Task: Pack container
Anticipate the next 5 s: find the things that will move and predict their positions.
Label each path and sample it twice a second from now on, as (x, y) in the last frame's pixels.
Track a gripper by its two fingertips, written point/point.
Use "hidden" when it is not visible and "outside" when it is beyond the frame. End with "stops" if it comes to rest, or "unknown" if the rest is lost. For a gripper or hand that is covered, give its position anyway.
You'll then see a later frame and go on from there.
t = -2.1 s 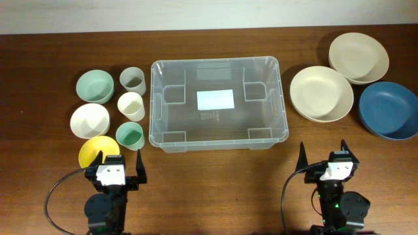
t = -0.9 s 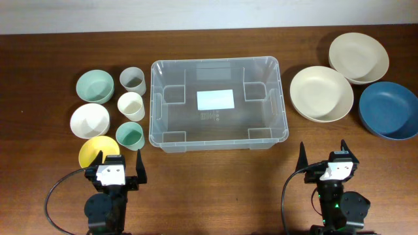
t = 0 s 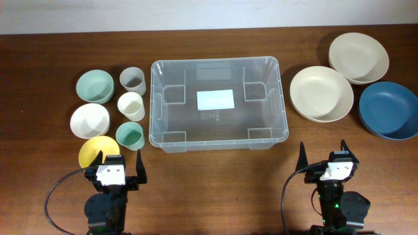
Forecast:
robot's right gripper: (303, 143)/(339, 142) (303, 143)/(339, 142) (298, 144)/(334, 139) (327, 142)/(373, 140) (314, 128)/(354, 122) (371, 118)/(408, 141) (386, 119)/(410, 149) (362, 107)/(379, 133) (337, 100)/(357, 123) (339, 104)/(356, 129) (329, 103)/(345, 127)

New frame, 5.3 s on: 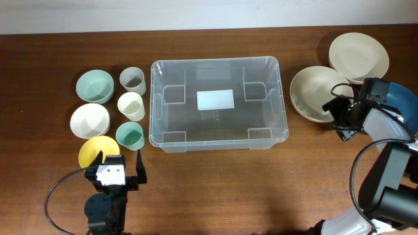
large cream bowl: (321, 94) (321, 94) (315, 96) (318, 90) (342, 41) (270, 46) (221, 73) (206, 88) (203, 94) (199, 97) (197, 97)
robot's right gripper: (325, 108)/(337, 129) (330, 114)/(334, 122) (332, 118)/(332, 118) (337, 115)/(337, 115) (371, 63)/(371, 63) (301, 48)/(301, 48) (255, 69)/(255, 69) (241, 78)/(241, 78) (234, 89)/(234, 89) (230, 95)/(230, 95) (228, 95)/(228, 95)

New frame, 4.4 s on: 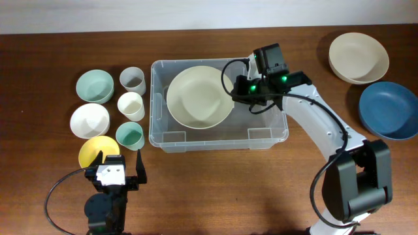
large cream bowl: (200, 97) (198, 96) (195, 100) (196, 105) (201, 107) (208, 107) (208, 107) (208, 107) (207, 107) stops
robot's right gripper: (232, 94)/(232, 94) (229, 95)/(230, 95) (226, 99)/(226, 99) (225, 100)/(226, 101) (219, 102)/(231, 105) (227, 73)/(246, 77) (248, 83)/(249, 83) (248, 94)/(248, 94) (243, 99)/(243, 99) (239, 101)/(239, 101) (236, 102)/(236, 102)

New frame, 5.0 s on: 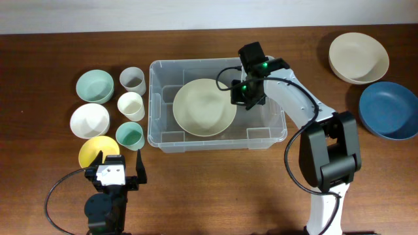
large cream bowl: (204, 108) (199, 108) (197, 108) stops
large dark blue bowl: (389, 110) (389, 110) (389, 110) (389, 110) (389, 110) (389, 110) (389, 110) (389, 110) (389, 111) (386, 112) (379, 112)
robot's right gripper: (237, 102)/(237, 102) (231, 104)/(231, 104) (230, 104)/(230, 104) (228, 104)/(228, 104) (221, 81)/(250, 81) (366, 60)/(395, 83) (390, 104)/(406, 132) (387, 122)/(399, 150) (385, 129)/(393, 151) (387, 141)/(388, 143) (383, 143)/(383, 143)

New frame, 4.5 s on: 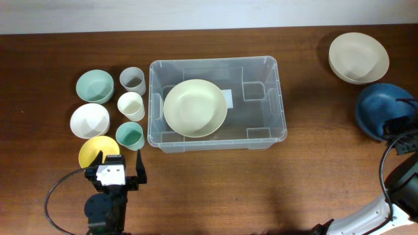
large dark blue bowl: (386, 112) (378, 112) (370, 112) (363, 112) (364, 115) (365, 117) (365, 117) (365, 117) (365, 117) (359, 115) (364, 83)
robot's right gripper: (388, 141)/(388, 142) (384, 140)/(384, 140) (396, 77)/(402, 87) (367, 113)/(383, 133) (364, 121)/(378, 140) (377, 111)/(396, 134) (376, 128)/(395, 151) (372, 132)/(389, 154) (371, 138)/(381, 150) (375, 140)/(375, 140) (384, 108)/(384, 108)

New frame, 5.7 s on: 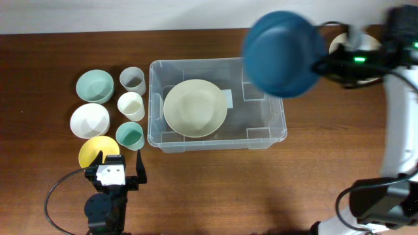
large dark blue bowl: (284, 54) (204, 89) (198, 96) (197, 100) (195, 105) stops
robot's right gripper: (305, 68)/(305, 68) (235, 88)/(235, 88) (227, 95)/(227, 95) (225, 94)/(225, 94) (220, 95)/(228, 96) (219, 92)/(230, 93) (300, 30)/(333, 42) (373, 61)/(395, 85) (362, 67)/(382, 89) (360, 70)/(374, 95) (362, 74)/(374, 97)

